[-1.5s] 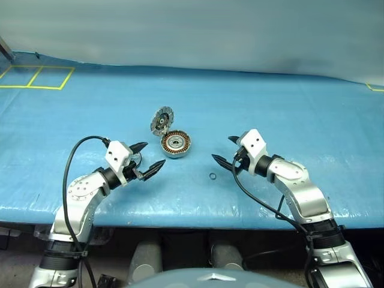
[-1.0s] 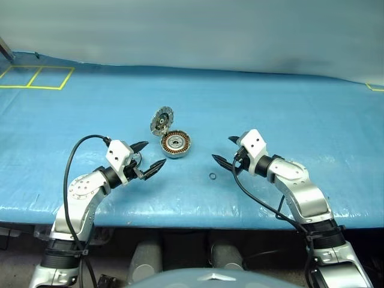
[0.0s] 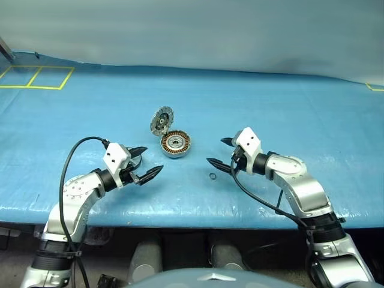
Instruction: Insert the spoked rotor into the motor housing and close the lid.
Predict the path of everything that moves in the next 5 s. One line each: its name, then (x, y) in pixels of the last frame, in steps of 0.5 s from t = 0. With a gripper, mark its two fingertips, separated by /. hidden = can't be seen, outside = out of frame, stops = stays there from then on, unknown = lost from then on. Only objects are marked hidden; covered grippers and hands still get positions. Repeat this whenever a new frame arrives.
motor housing with copper windings: (176, 144) (175, 144) (174, 145) (172, 144) (172, 144) (178, 148) (189, 158) (192, 156) (188, 156) (183, 156) (180, 158)
round silver lid: (162, 121) (161, 121) (161, 121) (158, 121) (160, 122) (172, 126) (191, 134) (203, 134) (198, 135) (193, 136) (191, 137)
spoked rotor: (127, 159) (126, 159) (126, 160) (123, 160) (121, 161) (121, 160) (123, 160) (121, 161) (117, 162) (114, 164) (113, 164)
left gripper: (148, 148)/(164, 165) (148, 150)/(163, 168) (148, 152)/(163, 171) (146, 155)/(161, 174) (144, 156)/(159, 175) (142, 156)/(159, 174) (143, 154)/(159, 173) (143, 154)/(160, 172) (141, 155)/(158, 173) (140, 157)/(157, 175) (139, 158)/(157, 175)
right gripper: (220, 140)/(206, 158) (200, 138)/(194, 158) (179, 135)/(182, 157) (169, 135)/(175, 157) (168, 138)/(173, 156) (176, 144)/(178, 157) (190, 153)/(189, 168) (195, 153)/(189, 167) (191, 154)/(183, 168) (186, 154)/(178, 168) (183, 155)/(175, 169)

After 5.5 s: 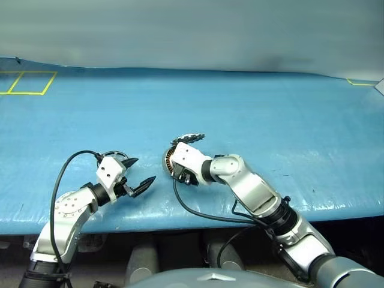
round silver lid: (188, 139) (188, 141) (189, 139) (176, 135) stops
small metal ring: hidden hidden hidden hidden (203, 176) (204, 176) (205, 176) (205, 176) (203, 161) (185, 152) (176, 158)
left gripper: (139, 158)/(156, 176) (142, 160)/(160, 177) (141, 160)/(159, 177) (141, 161)/(159, 177) (142, 159)/(160, 177) (150, 154)/(164, 174) (156, 151)/(169, 173) (154, 154)/(167, 175) (153, 158)/(166, 179) (152, 160)/(166, 181) (149, 161)/(163, 181)
right gripper: (182, 158)/(175, 172) (184, 162)/(178, 175) (182, 161)/(174, 175) (179, 157)/(169, 180) (184, 141)/(170, 162) (212, 158)/(199, 173) (211, 166)/(197, 178) (209, 171)/(202, 179) (207, 157)/(200, 163) (188, 149)/(182, 156) (179, 156)/(174, 161)

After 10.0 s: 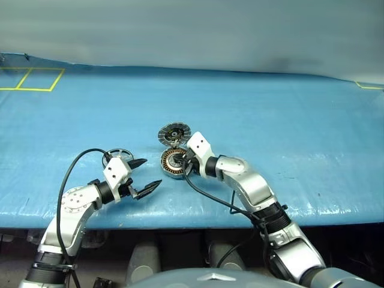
spoked rotor: (118, 161) (118, 161) (118, 161) (118, 161) (118, 161) (117, 162) (116, 163) (115, 166) (123, 162) (138, 162) (152, 159)
left gripper: (148, 160)/(162, 179) (147, 158)/(162, 179) (134, 150)/(151, 168) (126, 145)/(131, 159) (124, 145)/(121, 159) (124, 151)/(119, 165) (124, 157)/(116, 171) (121, 160)/(114, 170) (127, 156)/(122, 166) (138, 155)/(135, 168) (149, 151)/(148, 164)
right gripper: (175, 156)/(173, 158) (174, 156)/(172, 158) (171, 156)/(169, 158) (180, 159)/(178, 161) (186, 160)/(184, 162) (187, 159)/(186, 162) (188, 159)/(187, 161) (188, 159)/(187, 161) (191, 156)/(189, 157) (197, 151)/(195, 153) (199, 164)/(198, 165)

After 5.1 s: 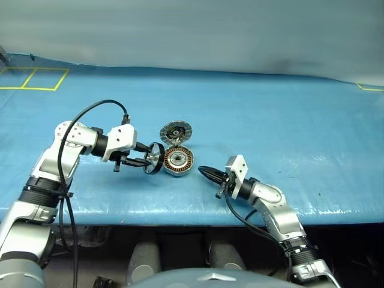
spoked rotor: (154, 158) (165, 154) (170, 154) (173, 154) (175, 153) (174, 154) (175, 155) (178, 158) stops
left gripper: (152, 150)/(151, 163) (163, 146)/(161, 159) (169, 146)/(168, 159) (173, 145)/(171, 157) (174, 145)/(173, 158) (173, 146)/(172, 158) (173, 145)/(171, 160) (174, 144)/(171, 163) (165, 154)/(165, 174) (156, 148)/(161, 160) (151, 131)/(154, 134)
right gripper: (200, 167)/(198, 169) (199, 172)/(197, 174) (199, 172)/(197, 174) (199, 172)/(197, 175) (199, 172)/(198, 175) (200, 173)/(198, 175) (201, 172)/(199, 175) (201, 172)/(199, 174) (207, 146)/(205, 148) (210, 133)/(207, 135) (209, 142)/(207, 144)

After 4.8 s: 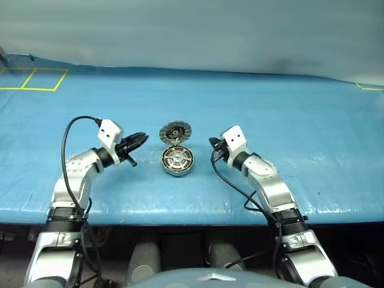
round silver lid: (176, 133) (176, 134) (177, 135) (178, 138) (180, 152) (181, 157) stops
left gripper: (146, 133)/(149, 136) (159, 129)/(162, 131) (173, 124)/(175, 127) (184, 125)/(186, 128) (181, 146)/(181, 149) (181, 157)/(181, 160) (176, 160)/(177, 163) (168, 160)/(169, 163) (160, 162)/(161, 164) (156, 164)/(158, 166) (155, 165)/(156, 167)
right gripper: (211, 137)/(208, 139) (207, 148)/(205, 150) (204, 159)/(202, 161) (201, 167)/(199, 169) (200, 165)/(199, 168) (201, 164)/(199, 165) (197, 158)/(192, 164) (190, 150)/(181, 163) (184, 146)/(171, 164) stops

